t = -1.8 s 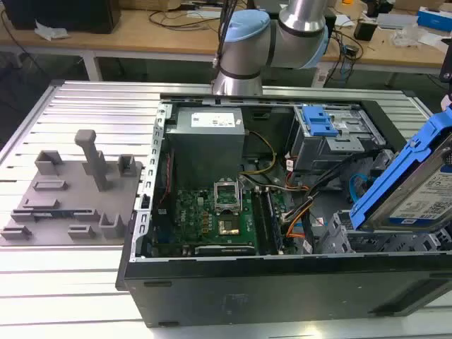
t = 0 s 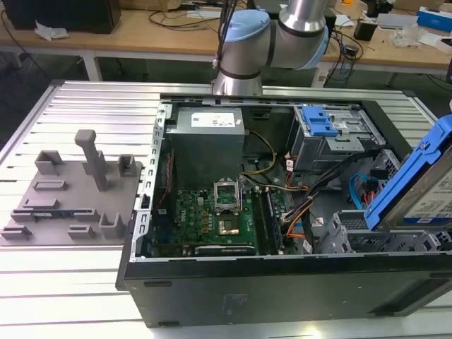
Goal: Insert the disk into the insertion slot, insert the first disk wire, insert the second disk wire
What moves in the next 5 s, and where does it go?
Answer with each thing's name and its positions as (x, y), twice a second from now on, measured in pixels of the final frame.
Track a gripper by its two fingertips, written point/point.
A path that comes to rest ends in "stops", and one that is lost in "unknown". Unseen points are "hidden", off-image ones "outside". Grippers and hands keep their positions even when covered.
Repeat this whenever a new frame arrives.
hard disk in blue caddy: (451, 177) (444, 168) (438, 163) (433, 158) (427, 154) (425, 154) (425, 154) (424, 155) (424, 155) (423, 158) (421, 161)
gripper: (448, 138)/outside (441, 135)/outside (435, 130)/(451, 151) (427, 122)/(441, 141) (419, 119)/(433, 137) (417, 121)/(431, 139) (417, 122)/(431, 140) (416, 122)/(430, 140) (416, 123)/(430, 141) (415, 124)/(430, 142) (414, 127)/(428, 145)

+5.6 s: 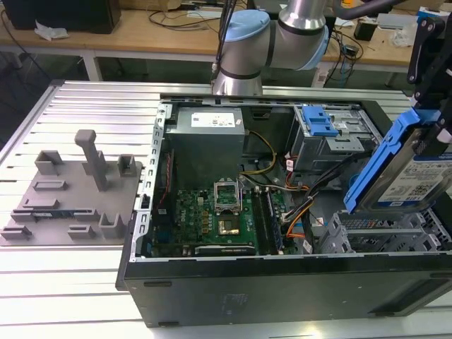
hard disk in blue caddy: (420, 165) (418, 166) (416, 168) (415, 169) (413, 171) (412, 174) (410, 177) (408, 180) (405, 184) (403, 187) (400, 191)
gripper: (413, 131)/(426, 149) (411, 133)/(425, 152) (410, 136)/(423, 154) (409, 138)/(422, 156) (408, 140)/(421, 159) (408, 144)/(421, 163) (407, 146)/(419, 165) (405, 149)/(418, 168) (402, 154)/(414, 173) (401, 155)/(413, 174) (397, 161)/(409, 179)

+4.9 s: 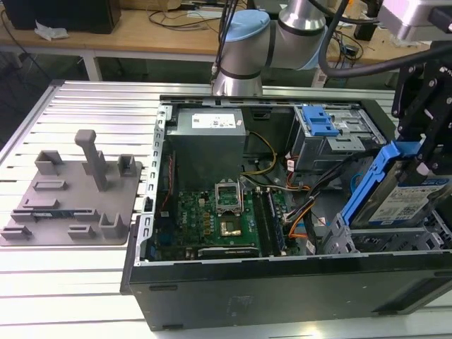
hard disk in blue caddy: (401, 190) (397, 195) (393, 201) (389, 206) (373, 233) (369, 240) stops
gripper: (398, 160)/(409, 178) (393, 166)/(404, 184) (386, 174)/(397, 192) (382, 180)/(392, 198) (379, 172)/(396, 203) (379, 173)/(397, 204) (379, 173)/(397, 204) (379, 173)/(397, 204) (379, 174)/(398, 205) (379, 174)/(397, 204) (375, 164)/(395, 188)

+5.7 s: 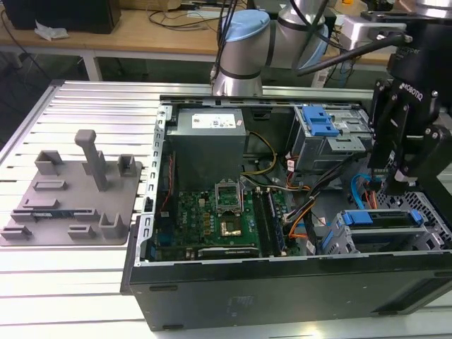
gripper: (377, 166)/(393, 190) (367, 148)/(381, 168) (383, 144)/(398, 163) (394, 145)/(411, 162) (393, 146)/(410, 162) (388, 152)/(402, 167) (388, 152)/(402, 166) (383, 150)/(397, 163) (383, 148)/(397, 159) (382, 154)/(393, 163) (380, 159)/(391, 169)

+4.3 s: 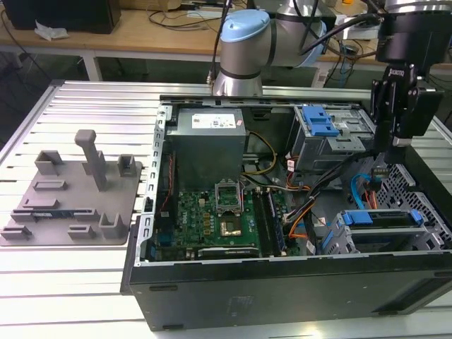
gripper: (382, 151)/(395, 161) (381, 157)/(392, 166) (381, 162)/(392, 171) (381, 166)/(392, 175) (380, 167)/(391, 177) (381, 168)/(392, 178) (380, 166)/(391, 175) (381, 169)/(389, 176) stops

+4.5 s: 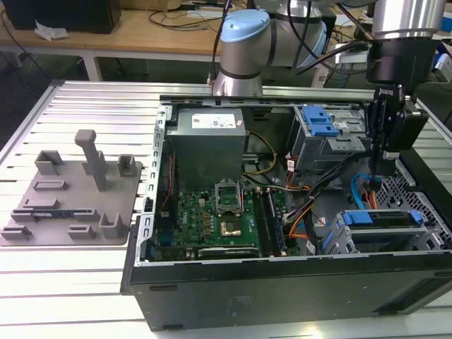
multicoloured disk power wire with black connector: (374, 187) (374, 187) (374, 187) (374, 187) (374, 187) (375, 188) (376, 188) (377, 190) (378, 191) (378, 192) (380, 194)
gripper: (380, 168)/(387, 173) (380, 169)/(387, 174) (381, 170)/(385, 173) (382, 171)/(384, 172) (383, 171)/(385, 173) (385, 170)/(387, 172) (385, 171)/(386, 174) (386, 174)/(387, 177) (384, 174)/(386, 177) (387, 180)/(389, 182) (394, 187)/(396, 191)

